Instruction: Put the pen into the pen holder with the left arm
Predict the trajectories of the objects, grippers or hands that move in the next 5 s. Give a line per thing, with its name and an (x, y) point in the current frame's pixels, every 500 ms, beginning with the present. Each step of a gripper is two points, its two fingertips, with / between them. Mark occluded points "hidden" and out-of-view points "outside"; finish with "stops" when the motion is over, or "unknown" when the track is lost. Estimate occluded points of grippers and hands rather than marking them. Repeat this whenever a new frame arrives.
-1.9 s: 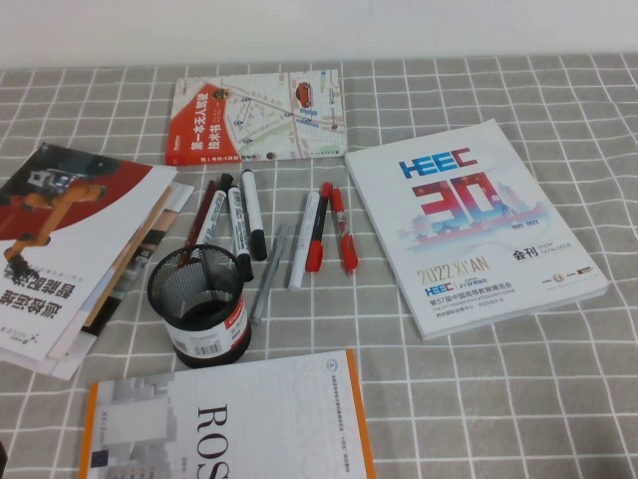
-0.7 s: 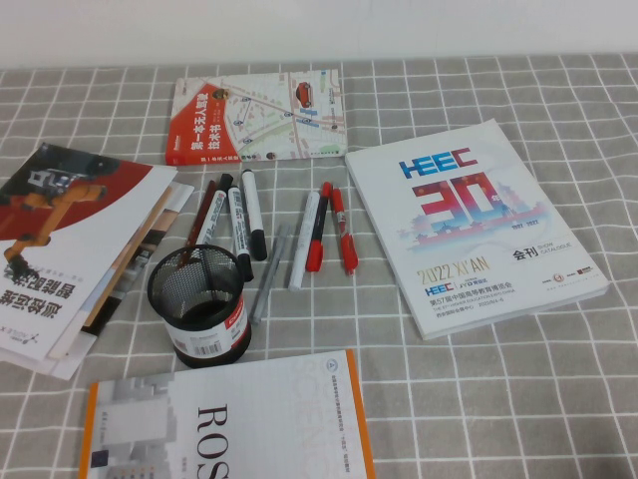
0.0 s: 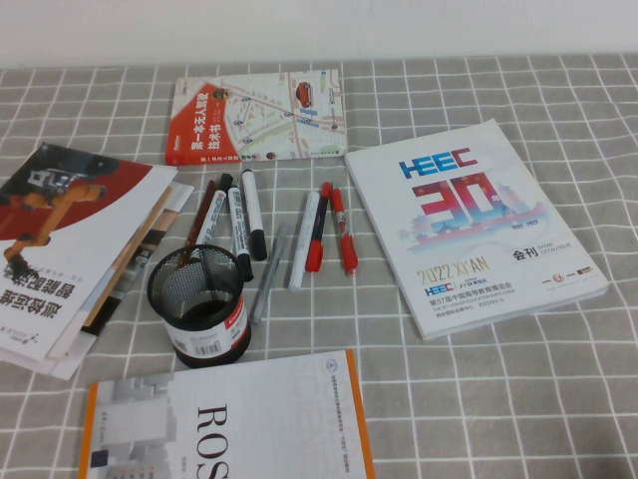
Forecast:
dark red pencil: (193, 231) (193, 231) (193, 231) (193, 231) (193, 231) (194, 231) (196, 231) (197, 219) (178, 152) (140, 96) (95, 130)
white marker with black cap: (211, 221) (211, 221) (211, 221) (211, 221) (211, 221) (220, 222) (228, 223) stops
black robot gripper: outside outside (94, 166)/(121, 170) (134, 177)/(159, 181) (174, 188)/(197, 192) (184, 207)/(206, 211) (193, 219)/(209, 223) (203, 204)/(211, 207) (188, 128)/(197, 130) (146, 61)/(157, 63) (90, 89)/(103, 93)

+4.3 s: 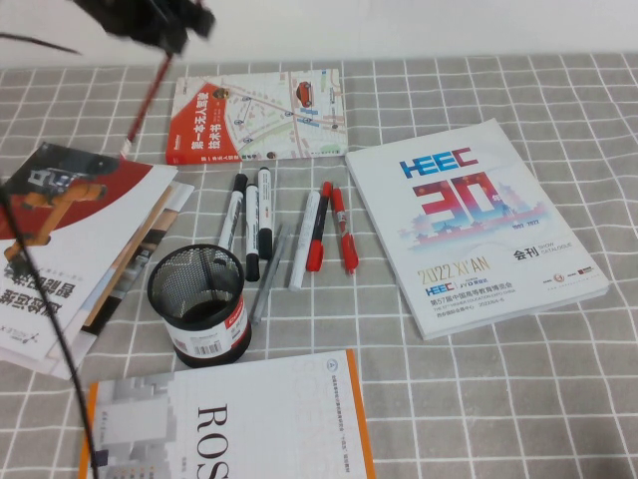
dark red pencil: (158, 82) (113, 116) (69, 151) (69, 163) (91, 171) (156, 186) (196, 220) (205, 243) (196, 249) (183, 253) (181, 254)
black robot gripper: (168, 50)/(178, 52) (113, 78)/(125, 81) (57, 106)/(71, 110) (55, 117)/(69, 121) (78, 126)/(92, 131) (142, 147)/(156, 152) (184, 184)/(198, 188) (195, 213)/(210, 217) (189, 227)/(217, 234) (165, 202)/(202, 210) (36, 199)/(78, 199)

